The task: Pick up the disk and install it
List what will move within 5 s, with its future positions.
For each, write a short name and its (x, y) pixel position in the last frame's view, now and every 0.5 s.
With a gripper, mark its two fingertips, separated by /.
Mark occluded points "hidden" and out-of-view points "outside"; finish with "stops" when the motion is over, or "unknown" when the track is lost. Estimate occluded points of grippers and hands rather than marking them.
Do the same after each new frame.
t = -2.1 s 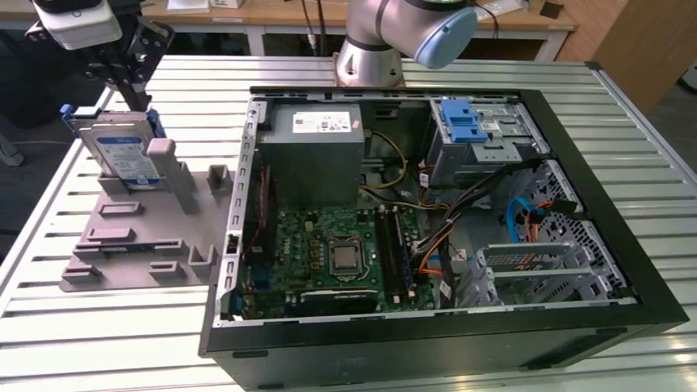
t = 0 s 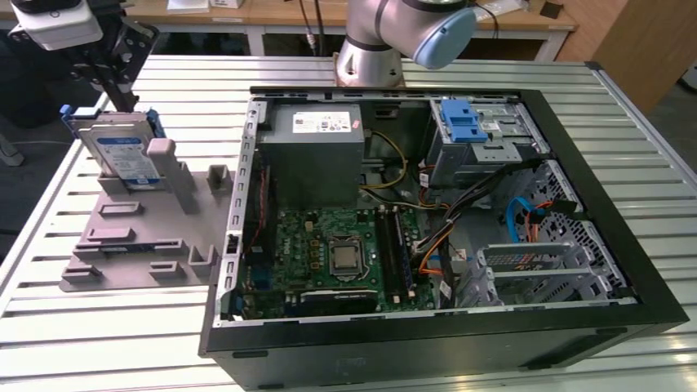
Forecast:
gripper: (135, 112)/(134, 112) (132, 112)/(131, 112) (128, 112)/(127, 112) (121, 112)/(121, 112) (115, 110)/(115, 110) (109, 107)/(109, 107) (102, 104)/(101, 104) (95, 102)/(94, 102) (86, 101)/(86, 101) stops

